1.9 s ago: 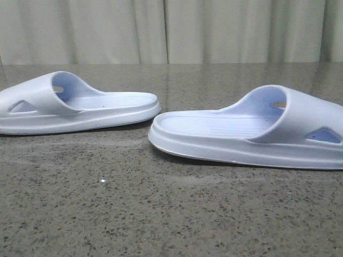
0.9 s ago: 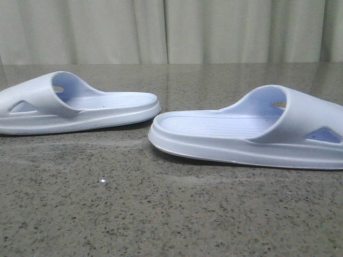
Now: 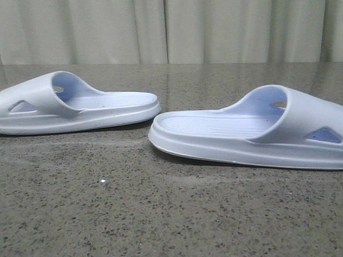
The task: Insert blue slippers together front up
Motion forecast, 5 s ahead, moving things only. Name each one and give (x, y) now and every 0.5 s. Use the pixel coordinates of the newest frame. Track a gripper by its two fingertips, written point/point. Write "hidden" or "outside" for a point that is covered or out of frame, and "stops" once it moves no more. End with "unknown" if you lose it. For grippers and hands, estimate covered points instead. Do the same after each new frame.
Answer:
light blue slipper: (73, 105) (73, 105) (73, 105) (73, 105) (73, 105) (73, 105) (73, 105) (73, 105) (73, 105) (76, 104) (80, 102)

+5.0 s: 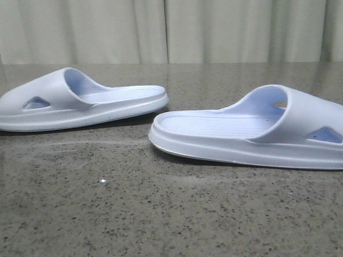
light blue slipper: (80, 102) (83, 83) (101, 8) (104, 8) (108, 9) (110, 9) (111, 10) (111, 10) (114, 12) (125, 16) (139, 17)
light blue slipper: (263, 132) (263, 132) (263, 132) (263, 132) (263, 132) (263, 131) (265, 127) hidden hidden (188, 1) hidden

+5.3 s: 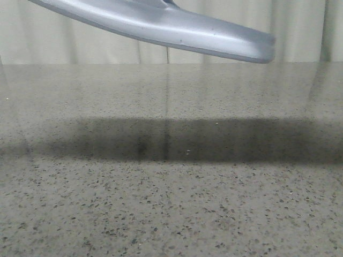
light blue slipper: (147, 17) (151, 10) (155, 3) (144, 3) (155, 1) (146, 43) (136, 85) (130, 109) (129, 118) stops
light blue slipper: hidden hidden hidden hidden hidden hidden (222, 75) (219, 80) (216, 87) stops
black gripper: outside outside outside outside outside outside (55, 81)/(42, 100) (52, 87)/(36, 111) (43, 96)/(23, 128) (28, 96)/(4, 128) outside

